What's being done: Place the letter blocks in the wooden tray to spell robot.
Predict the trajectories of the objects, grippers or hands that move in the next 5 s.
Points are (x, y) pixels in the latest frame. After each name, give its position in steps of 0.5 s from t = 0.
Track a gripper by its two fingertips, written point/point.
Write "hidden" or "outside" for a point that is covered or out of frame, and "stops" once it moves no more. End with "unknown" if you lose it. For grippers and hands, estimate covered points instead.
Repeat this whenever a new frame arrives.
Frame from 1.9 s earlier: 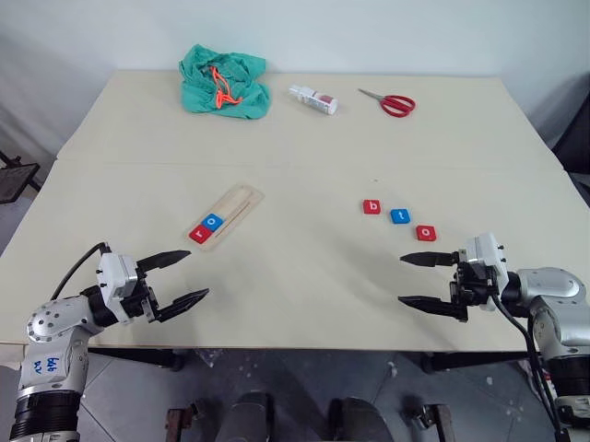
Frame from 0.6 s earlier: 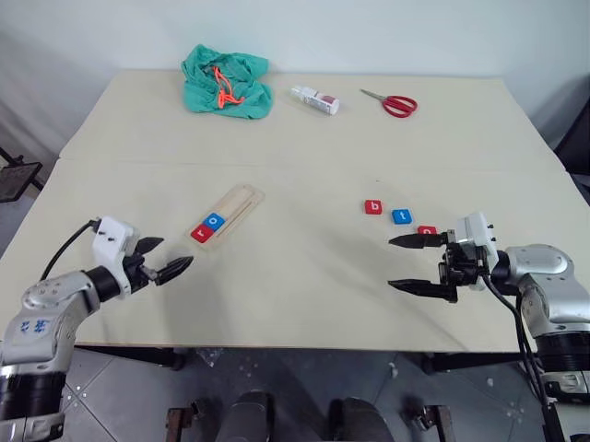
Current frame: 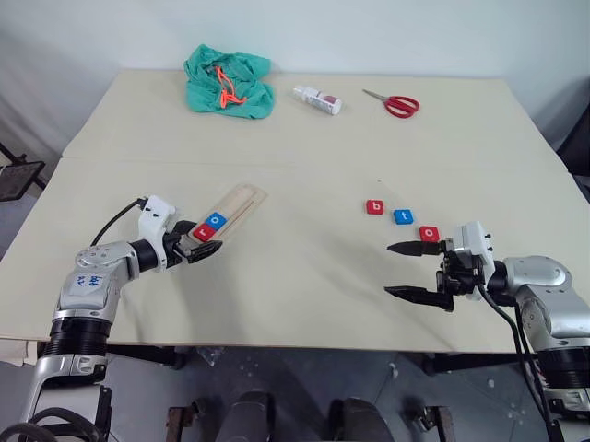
wooden tray: (227, 216) (228, 217) (272, 250) (317, 283) (335, 298) (335, 299) (335, 299) (335, 298) (335, 298) (330, 298) (328, 298)
red letter r block: (204, 232) (204, 234) (242, 259) (280, 284) (295, 293) (296, 292) (296, 292) (296, 292) (295, 292) (291, 292) (288, 293)
blue letter o block: (216, 221) (216, 223) (257, 252) (299, 281) (315, 294) (315, 293) (315, 293) (315, 293) (315, 293) (311, 293) (308, 294)
left gripper: (197, 224)/(222, 242) (197, 226)/(220, 244) (240, 248)/(253, 274) (283, 270)/(286, 305) (298, 276)/(298, 314) (288, 263)/(289, 304) (284, 256)/(286, 301) (279, 256)/(280, 303) (275, 257)/(275, 304) (253, 260)/(257, 306) (244, 272)/(248, 321)
right gripper: (386, 248)/(383, 288) (387, 247)/(383, 287) (397, 256)/(395, 298) (407, 265)/(407, 310) (412, 266)/(411, 309) (420, 258)/(408, 293) (434, 247)/(407, 270) (444, 243)/(410, 260) (447, 240)/(413, 258) (419, 212)/(386, 225) (383, 194)/(354, 205)

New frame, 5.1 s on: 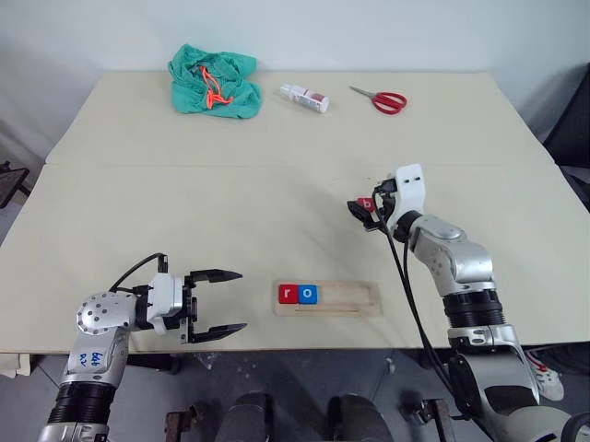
red letter b block: (365, 204) (361, 205) (361, 205) (360, 205) (382, 226) (414, 266) (409, 279) (408, 283) (409, 283) (409, 283) (387, 263)
left gripper: (242, 275)/(247, 324) (242, 275)/(249, 324) (241, 273)/(249, 321) (238, 273)/(245, 321) (234, 272)/(238, 320) (237, 268)/(239, 315) (240, 267)/(241, 314) (244, 263)/(245, 311) (242, 271)/(242, 320) (242, 276)/(242, 326) (239, 272)/(239, 321)
right gripper: (376, 192)/(348, 202) (369, 191)/(344, 203) (364, 192)/(339, 206) (364, 197)/(346, 207) (391, 223)/(372, 230) (424, 262)/(403, 268) (422, 268)/(401, 281) (429, 257)/(404, 285) (418, 261)/(414, 300) (407, 266)/(407, 298) (388, 252)/(385, 275)

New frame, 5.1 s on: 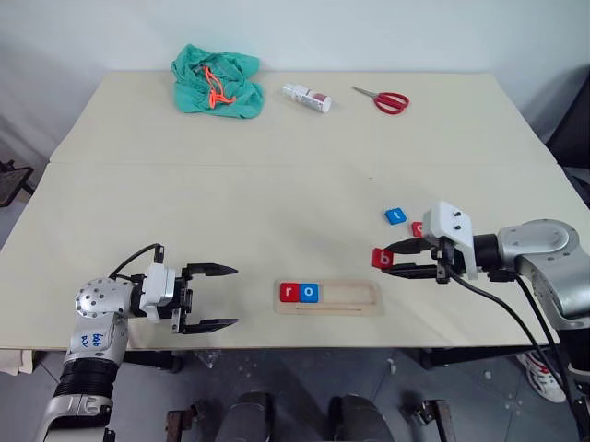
red letter b block: (383, 259) (334, 290) (330, 290) stops
right gripper: (384, 249)/(381, 270) (335, 279)/(334, 301) (330, 277)/(329, 303) (332, 275)/(331, 315) (340, 285)/(338, 311) (326, 305)/(324, 310) (328, 294)/(326, 299) (359, 263)/(357, 268) (419, 248)/(402, 261) (463, 258)/(430, 275) (467, 250)/(430, 265)

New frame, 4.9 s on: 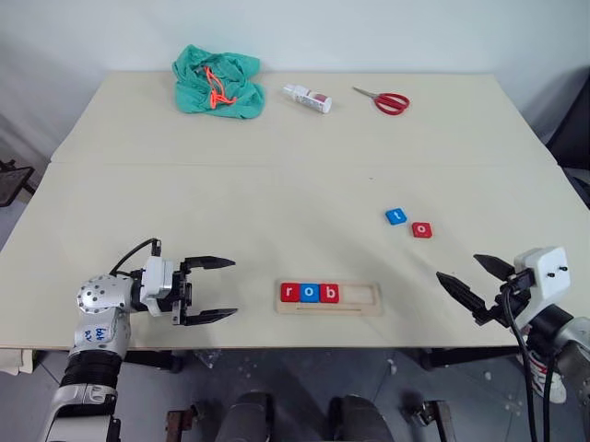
red letter o block: (421, 229) (421, 229) (419, 229) (415, 248) (411, 266) (407, 281) (408, 281) (409, 281) (392, 271) (360, 285) (350, 295)
left gripper: (236, 262)/(238, 309) (223, 262)/(227, 308) (227, 267)/(231, 315) stops
right gripper: (473, 255)/(436, 272) (443, 228)/(407, 240) (429, 224)/(398, 230) (427, 242)/(396, 247) (426, 260)/(393, 264) (427, 274)/(386, 277) (419, 272)/(393, 282) (411, 270)/(400, 287) (391, 260)/(386, 280) (357, 275)/(356, 296) (343, 273)/(344, 312)

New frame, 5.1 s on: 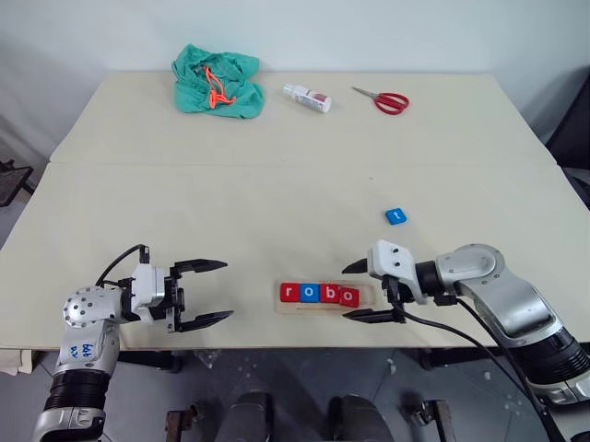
left gripper: (228, 264)/(234, 311) (232, 261)/(237, 308) (232, 262)/(238, 309) (230, 267)/(235, 315) (231, 263)/(236, 310) (231, 262)/(238, 308) (232, 261)/(238, 308) (233, 257)/(238, 304) (230, 257)/(233, 304) (212, 262)/(217, 312) (212, 265)/(216, 316)
right gripper: (341, 272)/(342, 315) (357, 290)/(355, 310) (356, 303)/(355, 307) (347, 297)/(346, 302) (363, 292)/(363, 296) (360, 289)/(360, 293) (366, 277)/(362, 283) (422, 233)/(400, 246) (435, 225)/(400, 239) (413, 207)/(381, 218) (405, 208)/(377, 219)

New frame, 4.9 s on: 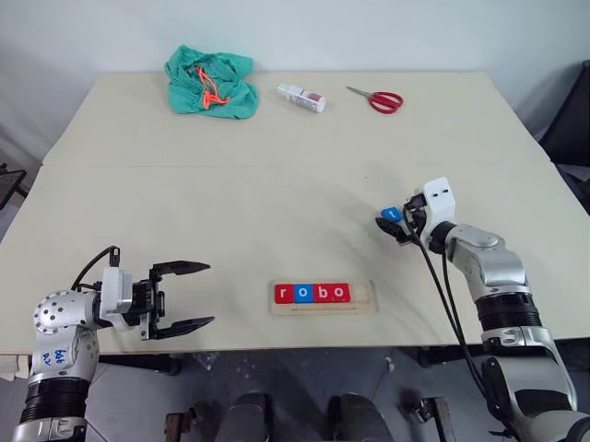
blue letter t block: (392, 215) (394, 221) (405, 267) (407, 285) (406, 287) (407, 288) (405, 288) (375, 279) (363, 288) (363, 293) (365, 294)
left gripper: (210, 266)/(215, 318) (217, 260)/(222, 311) (225, 254)/(230, 303) (228, 255)/(232, 303) (228, 255)/(232, 304) (227, 265)/(230, 315) (223, 267)/(227, 319) (232, 263)/(234, 313) (232, 265)/(236, 316) (231, 264)/(236, 314) (233, 255)/(240, 303)
right gripper: (406, 205)/(375, 218) (404, 216)/(383, 224) (416, 264)/(394, 270) (417, 277)/(395, 290) (412, 270)/(390, 303) (404, 267)/(404, 308) (402, 277)/(402, 297) (373, 269)/(371, 290) (360, 278)/(360, 298) (357, 271)/(358, 313) (385, 258)/(378, 296)

